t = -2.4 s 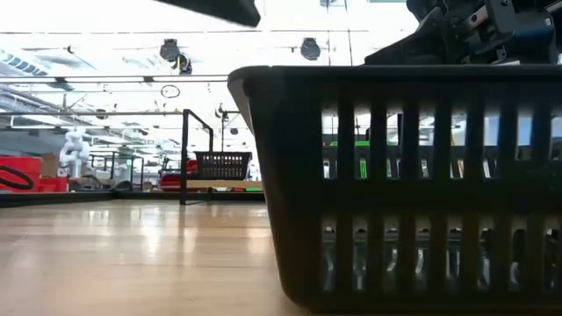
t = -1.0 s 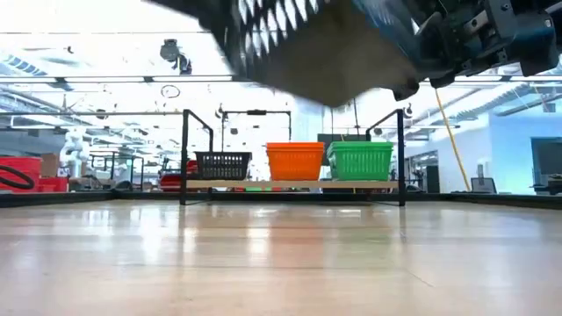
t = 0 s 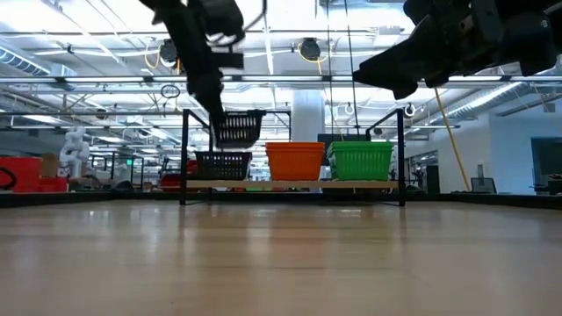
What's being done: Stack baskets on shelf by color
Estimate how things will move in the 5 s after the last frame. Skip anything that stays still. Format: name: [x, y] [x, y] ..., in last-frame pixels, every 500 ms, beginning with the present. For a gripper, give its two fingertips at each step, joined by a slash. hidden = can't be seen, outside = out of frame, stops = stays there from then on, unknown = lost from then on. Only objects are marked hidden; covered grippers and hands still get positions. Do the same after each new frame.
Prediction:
black slotted plastic basket: [237, 129] [233, 140] [229, 151] [225, 162] stops
left gripper: [218, 126]/[223, 124] [216, 135]/[221, 132] [215, 143]/[220, 141] [213, 151]/[218, 149] [214, 129]/[218, 126] [273, 36]/[271, 25] [273, 16]/[275, 8] [271, 28]/[270, 17] [274, 36]/[274, 26] [288, 46]/[291, 38] [299, 50]/[301, 42]
right gripper: [353, 78]/[360, 65] [354, 89]/[360, 76] [355, 100]/[360, 88] [357, 111]/[360, 99] [376, 110]/[376, 104] outside outside outside outside outside outside

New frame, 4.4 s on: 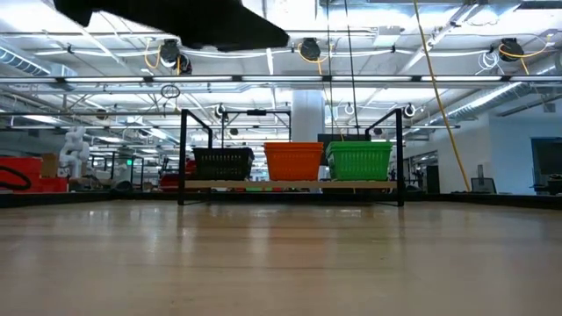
black slotted plastic basket: hidden hidden [535, 193] [521, 193] [507, 192] [459, 178] [361, 142] [263, 106] [237, 110] [230, 124] [224, 137]
left gripper: [286, 45]/[289, 37] [297, 49]/[299, 41] [313, 61]/[316, 53] [355, 104]/[361, 93] [396, 146]/[407, 134] [392, 163]/[403, 151] [317, 141]/[326, 133] [242, 119]/[248, 115] [226, 118]/[231, 116] [225, 124]/[230, 122] [225, 129]/[230, 127]

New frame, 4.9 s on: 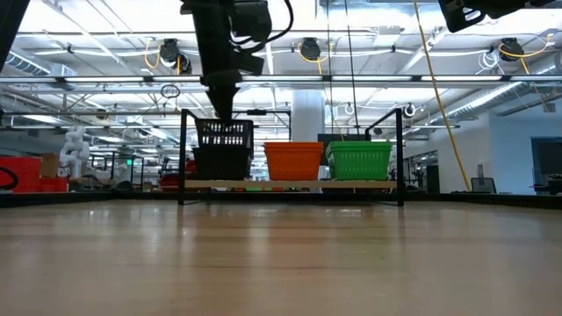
black slotted plastic basket: [224, 136] [226, 140] [227, 144] [226, 148] [226, 159] stops
left gripper: [224, 128]/[228, 126] [231, 131]/[235, 129] [237, 134]/[242, 132] [222, 140]/[227, 138] [216, 148]/[221, 147] [218, 125]/[221, 122] [190, 95]/[191, 88] [162, 65]/[161, 53] [148, 62]/[146, 48] [144, 76]/[139, 63] [139, 89]/[133, 78]

